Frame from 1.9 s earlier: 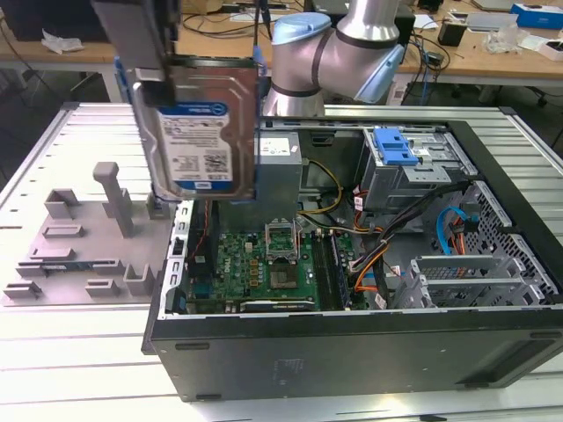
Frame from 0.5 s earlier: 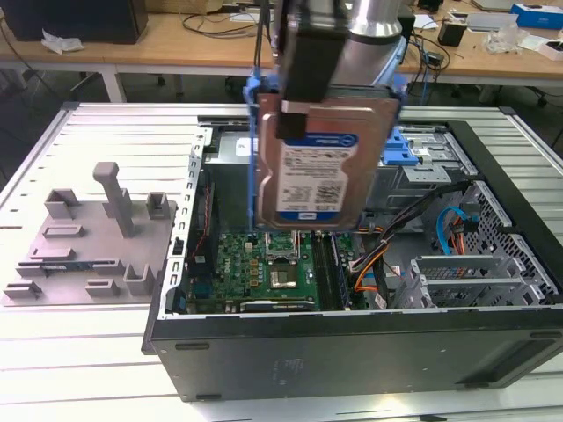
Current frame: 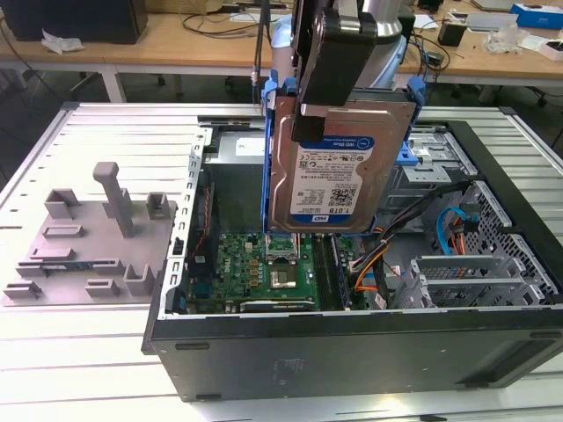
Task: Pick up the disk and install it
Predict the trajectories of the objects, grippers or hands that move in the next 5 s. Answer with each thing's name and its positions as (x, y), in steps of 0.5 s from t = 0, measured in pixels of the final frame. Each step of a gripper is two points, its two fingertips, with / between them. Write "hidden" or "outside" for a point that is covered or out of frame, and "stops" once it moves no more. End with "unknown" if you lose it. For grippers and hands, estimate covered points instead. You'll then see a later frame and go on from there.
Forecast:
hard disk in blue caddy: (333, 159) (333, 159) (333, 159) (333, 159) (334, 160) (343, 161) (366, 162) (389, 163) (413, 165) (440, 168) (466, 171)
gripper: (319, 128)/(325, 147) (319, 128)/(325, 147) (319, 128)/(325, 147) (319, 128)/(325, 147) (320, 128)/(326, 147) (320, 130)/(327, 150) (337, 129)/(344, 149) (368, 128)/(377, 147) (394, 126)/(405, 146) (422, 127)/(434, 146) (444, 129)/(458, 149)

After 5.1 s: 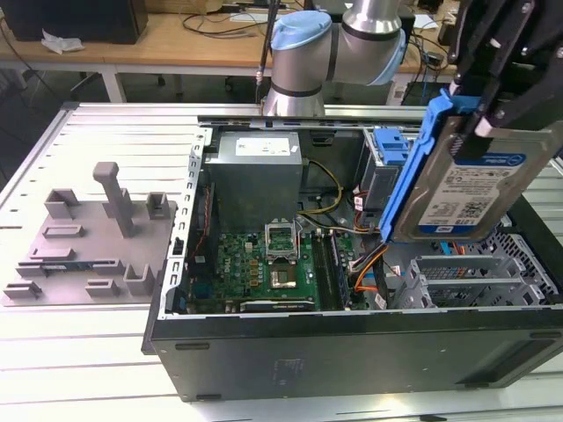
hard disk in blue caddy: (472, 171) (489, 174) (506, 178) (509, 180) (513, 181) (517, 183) (518, 185) (517, 185) (516, 187) (515, 190) (514, 193)
gripper: (451, 130)/(464, 150) (475, 132)/(490, 152) (496, 133)/(512, 152) (505, 135)/(521, 155) (505, 136)/(522, 156) (505, 139)/(521, 159) (505, 139)/(521, 159) (503, 140)/(519, 160) (502, 141)/(518, 161) (502, 144)/(518, 164) (501, 147)/(517, 167)

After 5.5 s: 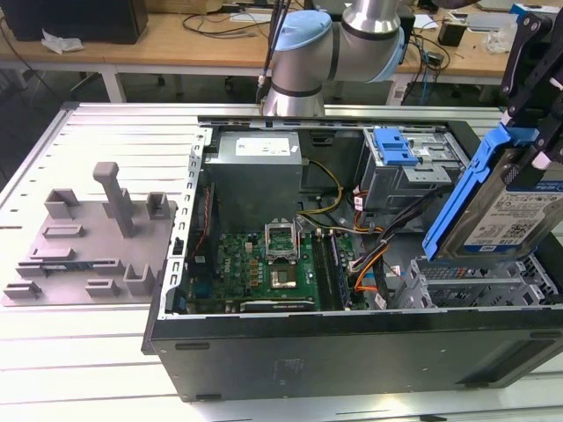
hard disk in blue caddy: (514, 196) (512, 199) (510, 202) (509, 204) (508, 206) (507, 208) (507, 210) (506, 212) (505, 215) (503, 218) (501, 220)
gripper: (502, 152)/(517, 172) (500, 155)/(516, 175) (499, 157)/(514, 177) (498, 159)/(514, 179) (498, 161)/(514, 181) (498, 163)/(513, 184) (497, 166)/(512, 186) (497, 169)/(512, 189) (496, 171)/(510, 191) (494, 173)/(509, 193) (493, 176)/(507, 196)

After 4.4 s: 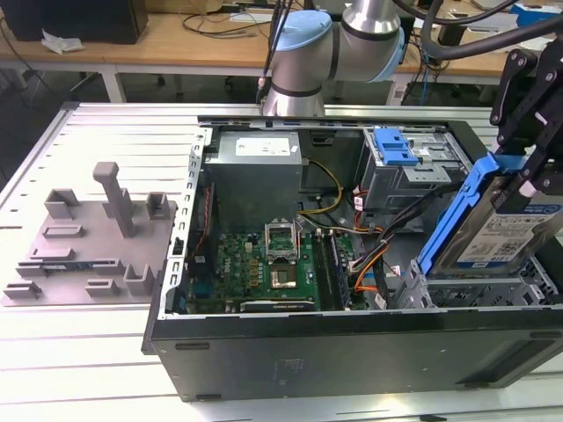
hard disk in blue caddy: (503, 217) (502, 220) (500, 222) (497, 227) (488, 238) (477, 254) (466, 269) (455, 285) (448, 295) stops
gripper: (495, 172)/(509, 193) (493, 175)/(508, 195) (491, 178)/(506, 199) (489, 183)/(503, 203) (487, 187)/(501, 207) (485, 192)/(498, 212) (482, 197)/(495, 217) (481, 201)/(493, 221) (477, 197)/(497, 227) stops

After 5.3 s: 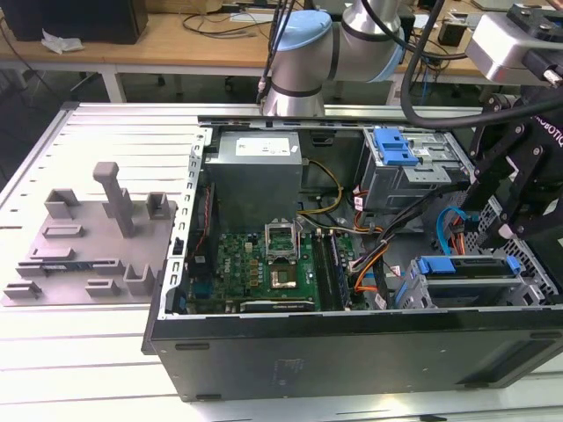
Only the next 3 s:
gripper: (477, 197)/(496, 228) (476, 197)/(495, 227) (463, 180)/(482, 206) (462, 175)/(481, 200) (460, 172)/(478, 198) (459, 172)/(474, 197) (456, 170)/(471, 193)

